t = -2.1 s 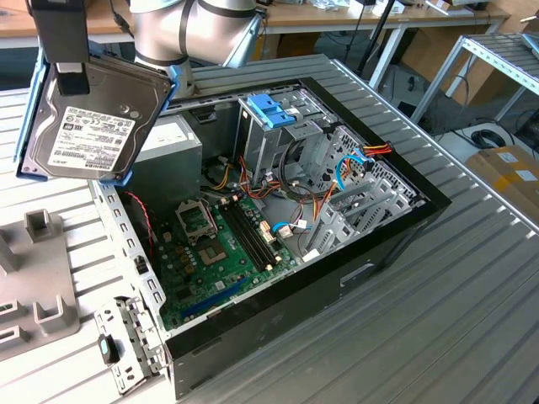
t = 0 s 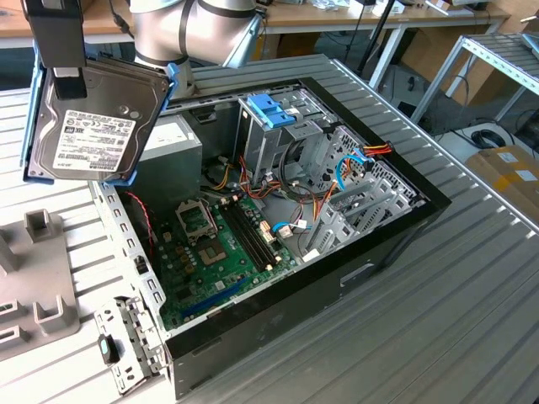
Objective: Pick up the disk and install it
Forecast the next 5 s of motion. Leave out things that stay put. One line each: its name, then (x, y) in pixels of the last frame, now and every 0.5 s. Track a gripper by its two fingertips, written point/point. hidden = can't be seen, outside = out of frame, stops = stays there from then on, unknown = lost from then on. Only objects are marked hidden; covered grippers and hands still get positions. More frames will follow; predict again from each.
hard disk in blue caddy: (94, 120) (95, 121) (96, 122) (97, 123) (97, 123) (99, 124) (104, 125) (111, 125) (117, 125) (122, 124) (127, 122)
gripper: (71, 80)/(76, 99) (71, 81)/(76, 100) (72, 82)/(77, 102) (72, 84)/(77, 103) (73, 85)/(77, 104) (76, 86)/(81, 106) (83, 87)/(88, 106) (93, 87)/(99, 106) (100, 87)/(106, 105) (100, 85)/(106, 103) (106, 83)/(112, 101)

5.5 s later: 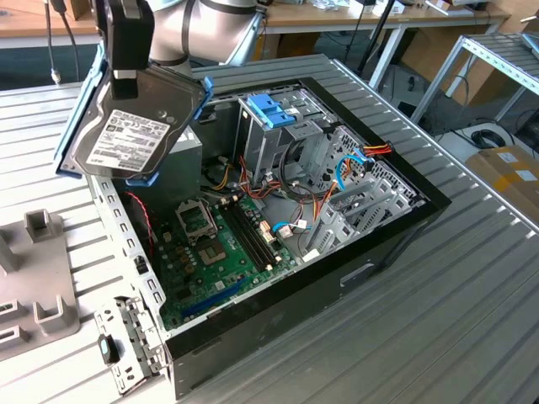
hard disk in blue caddy: (131, 120) (141, 120) (151, 119) (161, 119) (168, 120) (176, 123) (183, 126) (190, 129) (201, 132) (212, 134) (223, 136)
gripper: (123, 81)/(129, 99) (132, 80)/(139, 97) (141, 79)/(148, 96) (157, 79)/(165, 96) (165, 81)/(173, 97) (173, 84)/(182, 100) (182, 87)/(190, 103) (191, 90)/(200, 107) (201, 93)/(210, 110) (212, 95)/(222, 112) (221, 96)/(231, 113)

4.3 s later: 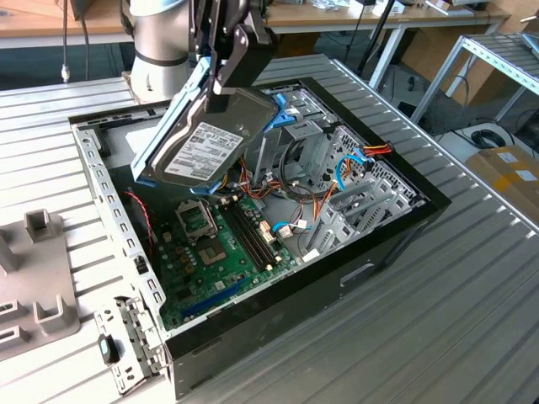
hard disk in blue caddy: (207, 134) (218, 135) (229, 136) (241, 138) (254, 139) (268, 140) (285, 140) (301, 139) (316, 138) (328, 136) (337, 132)
gripper: (207, 94)/(216, 111) (217, 96)/(227, 113) (228, 96)/(238, 113) (243, 98)/(253, 114) (264, 102)/(275, 118) (282, 102)/(294, 119) (303, 101)/(315, 117) (320, 101)/(333, 117) (335, 101)/(348, 116) (348, 96)/(361, 111) (355, 92)/(369, 107)

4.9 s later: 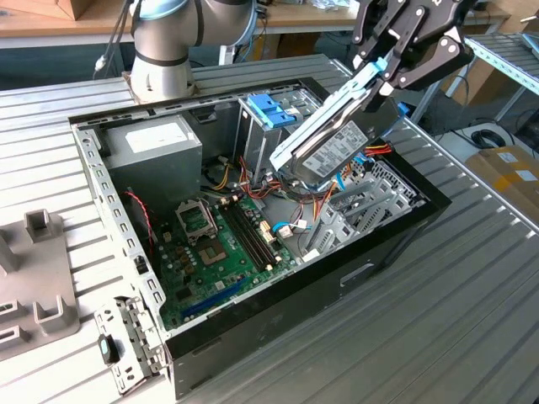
hard disk in blue caddy: (336, 133) (342, 129) (351, 126) (360, 128) (366, 133) (370, 136) (374, 139) (382, 138) (389, 137) (396, 135) (403, 132)
gripper: (354, 93)/(368, 108) (361, 88)/(375, 103) (372, 84)/(387, 99) (382, 85)/(397, 101) (389, 91)/(405, 107) (394, 95)/(410, 111) (396, 96)/(413, 111) (402, 96)/(418, 112) (408, 96)/(423, 111) (413, 96)/(429, 111) (418, 95)/(434, 110)

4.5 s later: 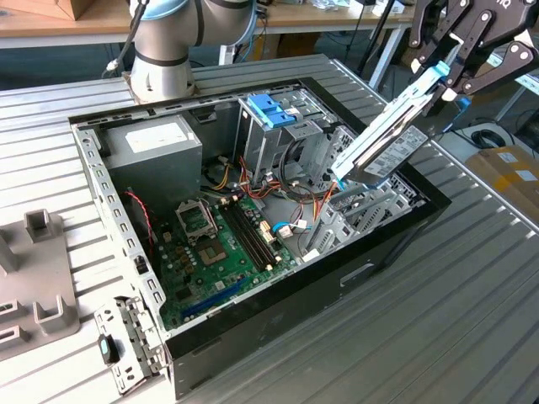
hard disk in blue caddy: (396, 135) (403, 132) (410, 130) (416, 127) (423, 125) (431, 122) (438, 120) (444, 117) (445, 116) (445, 118) (444, 121)
gripper: (413, 96)/(429, 111) (418, 95)/(434, 110) (423, 94)/(439, 109) (429, 92)/(444, 107) (436, 90)/(451, 105) (442, 88)/(457, 103) (449, 85)/(465, 99) (454, 82)/(470, 97) (457, 80)/(472, 95) (457, 82)/(472, 97) (455, 86)/(471, 101)

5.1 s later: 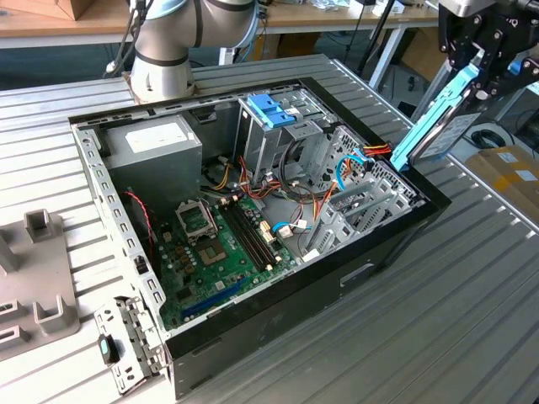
hard disk in blue caddy: (444, 122) (438, 127) (431, 131) (425, 135) (419, 140) (414, 144) (408, 148) (406, 149) stops
gripper: (455, 87)/(470, 102) (448, 92)/(464, 107) (441, 98)/(457, 113) (437, 103)/(452, 118) (430, 108)/(445, 124) (423, 112)/(438, 128) (418, 115)/(433, 131) (417, 116)/(432, 132) (417, 116)/(432, 132) (413, 119)/(428, 135) (410, 121)/(424, 137)

